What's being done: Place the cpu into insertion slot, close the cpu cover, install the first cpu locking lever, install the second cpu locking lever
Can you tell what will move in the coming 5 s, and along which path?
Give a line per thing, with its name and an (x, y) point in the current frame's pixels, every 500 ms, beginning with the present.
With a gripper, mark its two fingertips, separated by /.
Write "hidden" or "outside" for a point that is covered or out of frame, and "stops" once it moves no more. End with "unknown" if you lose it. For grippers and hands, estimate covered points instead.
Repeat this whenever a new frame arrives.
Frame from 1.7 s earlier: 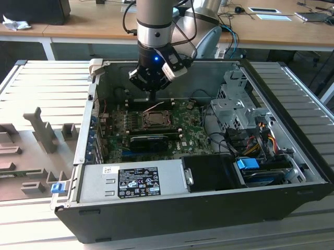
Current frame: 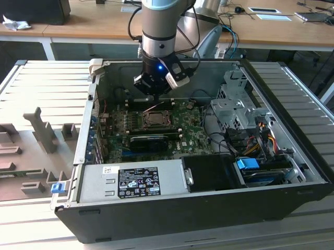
gripper: (156, 106)/(156, 106) (158, 107)/(158, 107) (158, 107)/(158, 107) (158, 107)/(158, 107) (159, 108)/(159, 108) (160, 110)/(160, 110) stops

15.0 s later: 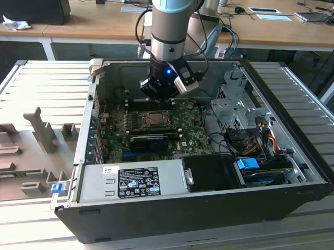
gripper: (162, 110)/(162, 110) (162, 110)/(162, 111) (164, 121)/(164, 121) (163, 125)/(163, 125) (157, 127)/(157, 127) (152, 128)/(152, 128) (150, 129)/(149, 129) (149, 131)/(149, 131) (148, 133)/(148, 133) (146, 132)/(145, 132) (144, 131)/(144, 131)

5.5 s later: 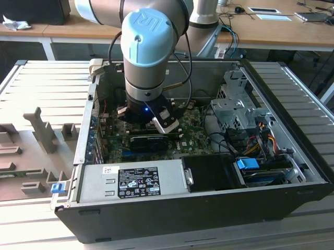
gripper: (144, 132)/(144, 132) (144, 132)/(144, 132) (144, 132)/(144, 132) (144, 132)/(144, 132) (143, 127)/(143, 127) (147, 126)/(147, 126) (148, 122)/(148, 122) (154, 120)/(154, 120) (161, 121)/(160, 121) (158, 125)/(158, 125) (147, 128)/(147, 128)

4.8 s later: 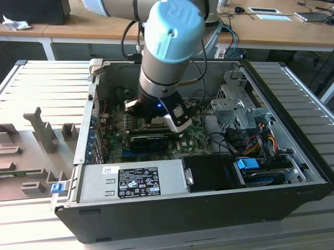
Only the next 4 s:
gripper: (152, 126)/(151, 126) (147, 130)/(147, 130) (146, 131)/(145, 131) (145, 132)/(145, 132) (144, 133)/(143, 133) (143, 132)/(143, 132) (142, 132)/(142, 132) (142, 127)/(142, 127) (142, 122)/(142, 122)

